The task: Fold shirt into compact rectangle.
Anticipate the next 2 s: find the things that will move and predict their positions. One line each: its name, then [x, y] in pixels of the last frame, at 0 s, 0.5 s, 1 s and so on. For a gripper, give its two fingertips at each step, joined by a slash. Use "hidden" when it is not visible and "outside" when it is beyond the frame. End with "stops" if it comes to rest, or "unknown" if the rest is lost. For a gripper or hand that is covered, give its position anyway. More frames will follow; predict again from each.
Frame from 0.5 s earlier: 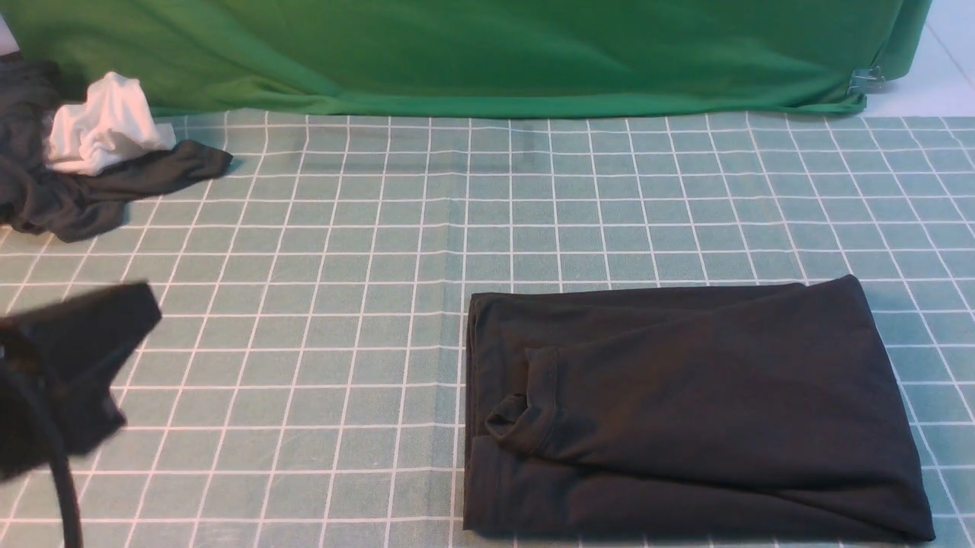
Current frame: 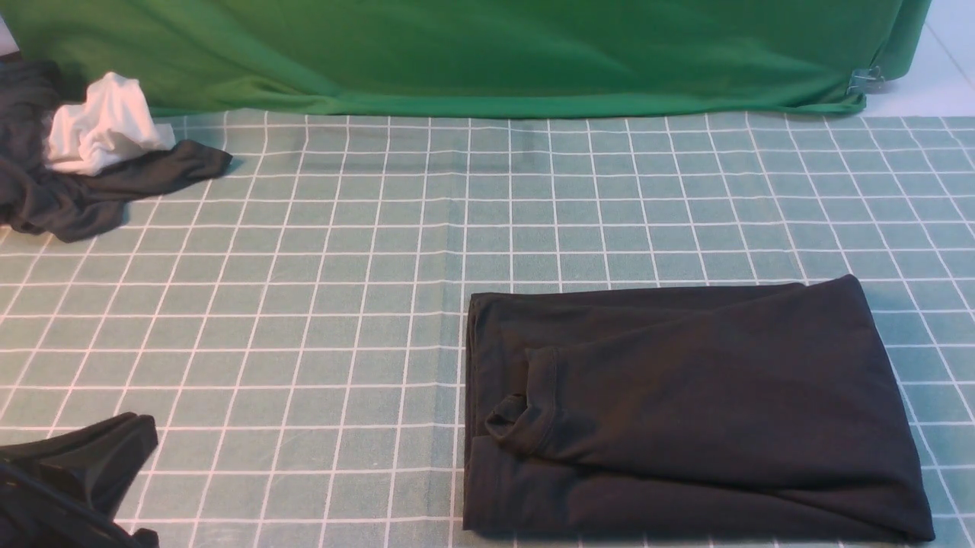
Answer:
robot's left gripper: [141, 430]/[143, 430] [97, 415]/[100, 415] [58, 459]/[60, 459] stops

